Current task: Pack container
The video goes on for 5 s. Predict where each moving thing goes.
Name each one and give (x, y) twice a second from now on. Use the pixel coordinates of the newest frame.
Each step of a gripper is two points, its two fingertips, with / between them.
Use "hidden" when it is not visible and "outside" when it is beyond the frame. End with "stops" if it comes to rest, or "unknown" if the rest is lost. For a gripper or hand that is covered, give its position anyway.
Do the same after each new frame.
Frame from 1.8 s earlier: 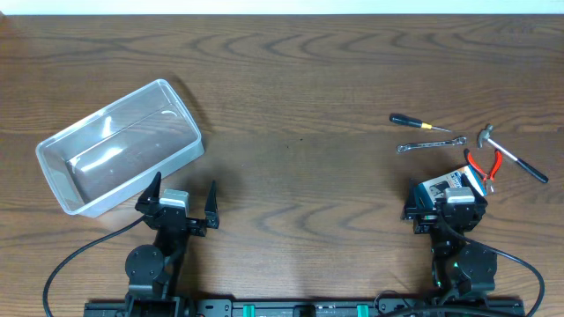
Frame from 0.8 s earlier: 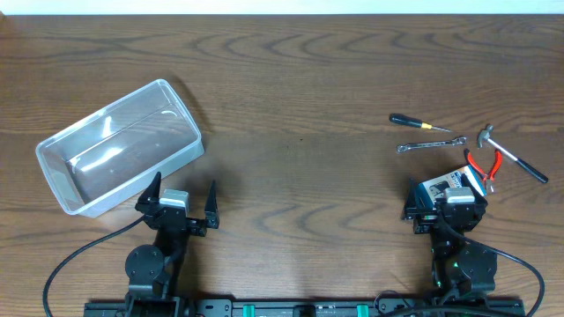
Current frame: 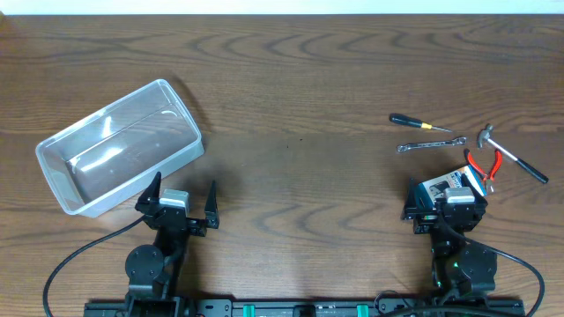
clear plastic container: (120, 147) (120, 147) (120, 147) (120, 147) (120, 147) (120, 147) (120, 147) (135, 145) (178, 143) (207, 147) (207, 147)
robot's left gripper: (164, 172)/(211, 181) (164, 172)/(211, 181) (164, 172)/(211, 181) (141, 152)/(194, 156) (123, 125)/(177, 118) (138, 140)/(186, 134) (133, 119)/(149, 110) (170, 125)/(181, 118) (251, 141)/(264, 139) (203, 120)/(226, 115) (52, 167)/(74, 146)
robot's right gripper: (410, 178)/(460, 176) (410, 178)/(460, 176) (405, 178)/(454, 174) (399, 168)/(441, 162) (384, 142)/(428, 136) (381, 133)/(423, 127) (385, 140)/(419, 135) stops

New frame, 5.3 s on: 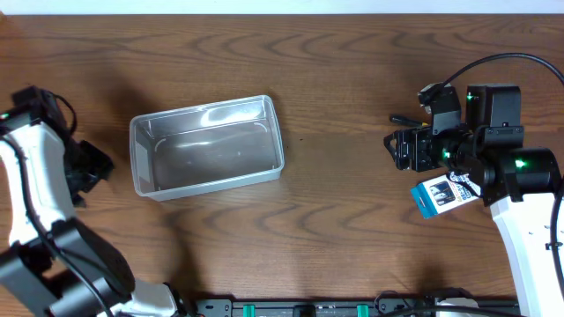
clear plastic container: (207, 147) (231, 141) (267, 135) (287, 134) stops
blue and white box: (449, 192) (449, 192) (449, 192) (449, 192) (449, 192) (449, 192) (449, 192) (449, 192) (448, 192) (447, 190) (442, 179)
robot's left gripper: (85, 194)/(103, 175) (129, 168)/(149, 155) (166, 131)/(186, 122) (155, 133)/(192, 118) (89, 148)/(137, 125) (90, 157)/(142, 138) stops
robot's right gripper: (385, 141)/(419, 135) (385, 141)/(419, 135) (385, 143)/(419, 137) (384, 137)/(427, 130) (443, 106)/(494, 123) (460, 143)/(487, 182) (454, 164)/(476, 202) (443, 174)/(465, 209) (447, 172)/(466, 202) (447, 175)/(464, 201) (440, 175)/(460, 200)

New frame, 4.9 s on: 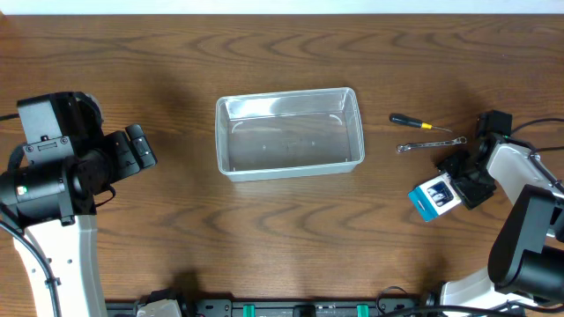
blue and white box: (445, 191) (429, 131) (347, 82) (296, 124) (292, 142) stops
robot's left gripper: (91, 160)/(143, 141) (91, 159)/(143, 141) (91, 160)/(143, 141) (91, 160)/(143, 141) (94, 161)/(145, 142) (95, 162)/(146, 143) (97, 162)/(148, 144) (100, 165)/(150, 146) stops
robot's right gripper: (444, 175)/(463, 200) (428, 111)/(456, 128) (316, 77)/(345, 54) (275, 131)/(290, 105) (277, 150)/(290, 126) (276, 153)/(294, 119) (390, 69)/(435, 88) (410, 97)/(437, 130) (416, 125)/(437, 158) (414, 132)/(434, 163) (418, 138)/(429, 156)

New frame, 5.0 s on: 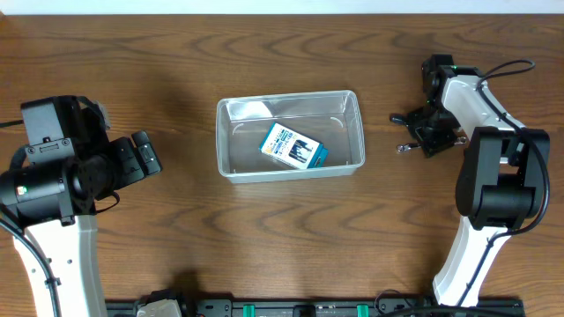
silver wrench: (431, 144) (431, 145) (431, 144) (432, 146) (408, 67) (304, 97) (302, 122) (300, 148) stops
robot's right gripper: (418, 138)/(429, 156) (421, 145)/(425, 151) (422, 147)/(423, 149) (422, 153)/(424, 155) (389, 69)/(391, 69) (314, 108)/(315, 106) (309, 144)/(309, 142) (306, 156)/(309, 125) (371, 40)/(417, 47) (417, 56)/(441, 90) (409, 97)/(424, 128)

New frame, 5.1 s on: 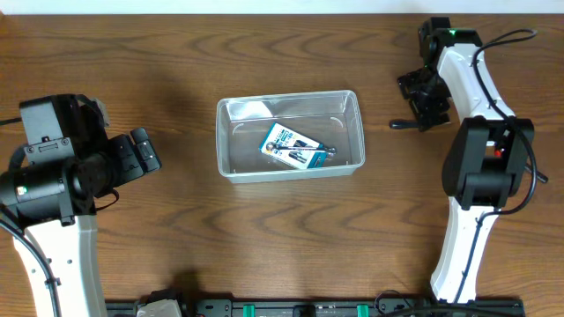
black and yellow screwdriver: (419, 124) (419, 124) (419, 124) (419, 123) (418, 120) (417, 94) (350, 81) (295, 101) (279, 130) (275, 137) (275, 138)
robot's right gripper: (409, 99)/(423, 130) (406, 106)/(418, 136) (405, 110)/(414, 135) (407, 118)/(410, 129) (406, 123)/(408, 127) (414, 120)/(417, 123) (339, 63)/(344, 59) (297, 131)/(298, 126) (288, 137)/(291, 115) (300, 114)/(313, 89) (446, 95)/(491, 94)

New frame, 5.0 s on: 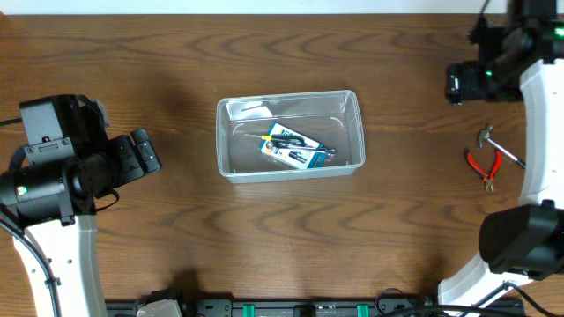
red-handled pliers: (485, 169) (485, 169) (485, 169) (485, 169) (485, 169) (485, 170) (476, 167) (438, 128) (362, 88) (309, 132) (316, 151)
robot's left gripper: (100, 164)/(150, 146) (100, 164)/(150, 146) (100, 164)/(150, 146) (100, 164)/(150, 146) (100, 164)/(150, 146) (100, 164)/(150, 146) (99, 164)/(150, 145) (60, 157)/(115, 133) stops
robot's right gripper: (446, 95)/(491, 94) (437, 152)/(478, 144) (459, 165)/(499, 159) (455, 168)/(489, 163) (455, 172)/(485, 167) (465, 172)/(480, 170) (473, 167)/(474, 167) (431, 124)/(433, 124) (327, 93)/(328, 92) (310, 148)/(310, 147) (317, 173)/(317, 135)

